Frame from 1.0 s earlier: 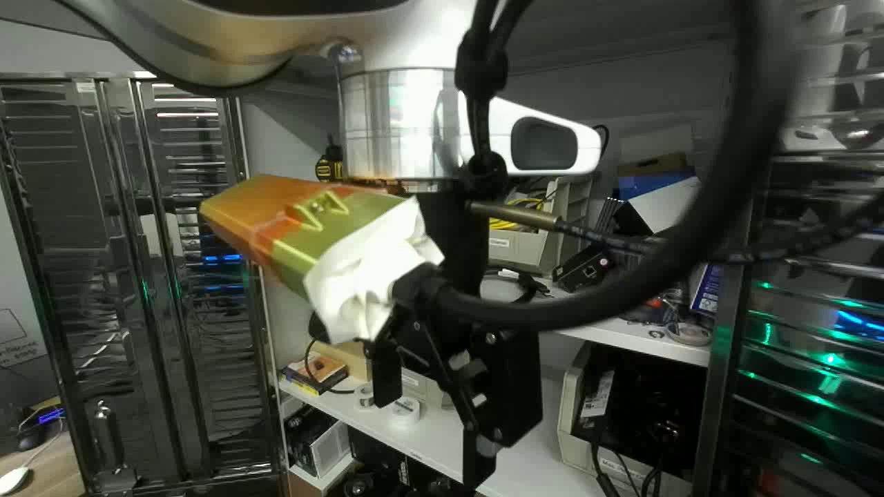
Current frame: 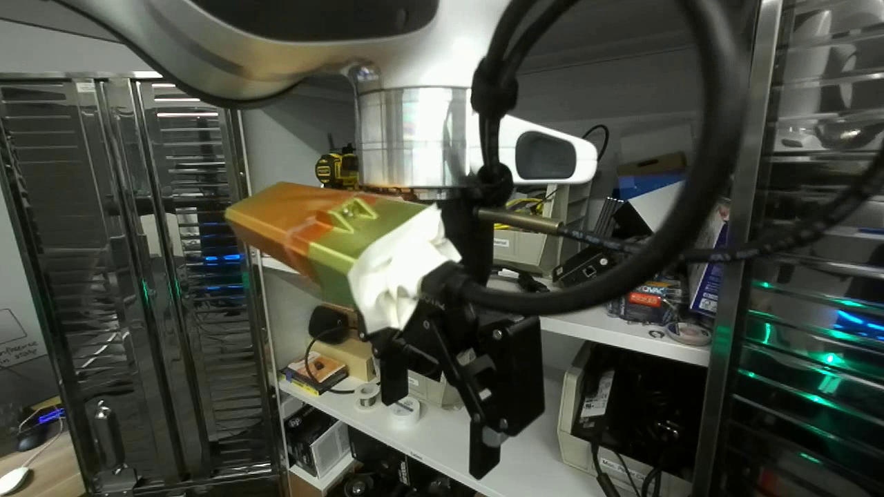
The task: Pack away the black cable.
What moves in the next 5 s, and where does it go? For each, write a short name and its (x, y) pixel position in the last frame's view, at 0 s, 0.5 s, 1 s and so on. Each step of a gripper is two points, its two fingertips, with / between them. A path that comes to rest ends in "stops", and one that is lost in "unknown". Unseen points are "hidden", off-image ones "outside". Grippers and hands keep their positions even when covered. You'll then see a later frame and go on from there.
coiled black cable: (495, 290) (495, 290) (495, 290) (495, 290) (497, 290) (500, 291) (488, 296) (453, 250) (455, 193) (522, 170) (555, 169)
gripper: (480, 467)/(397, 402) (525, 393)/(450, 362) (547, 328)/(494, 300) (539, 319)/(495, 292) (530, 309)/(507, 295) (529, 311)/(524, 307) (518, 313)/(512, 310) (488, 259)/(482, 257) (490, 184)/(485, 183) (536, 167)/(531, 166) (562, 181)/(544, 177)

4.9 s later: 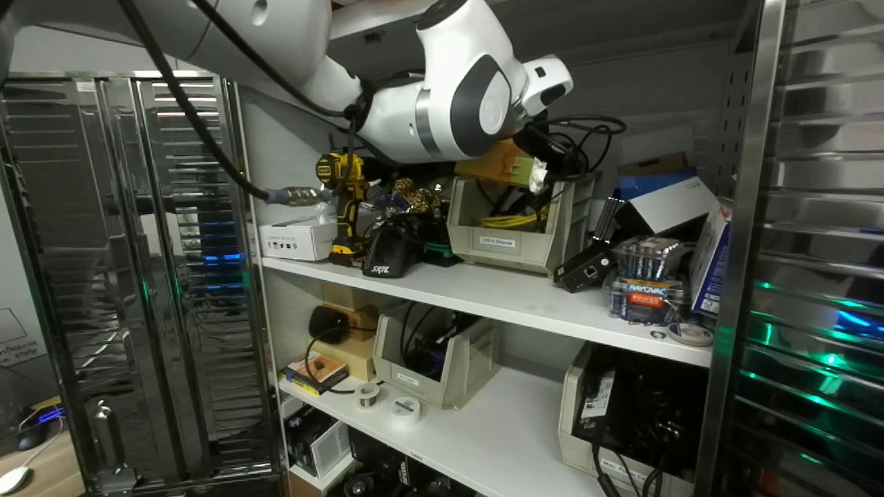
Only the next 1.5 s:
gripper: (562, 181)/(547, 179) (539, 186)/(503, 170) (494, 202)/(452, 173) (368, 245)/(329, 207)

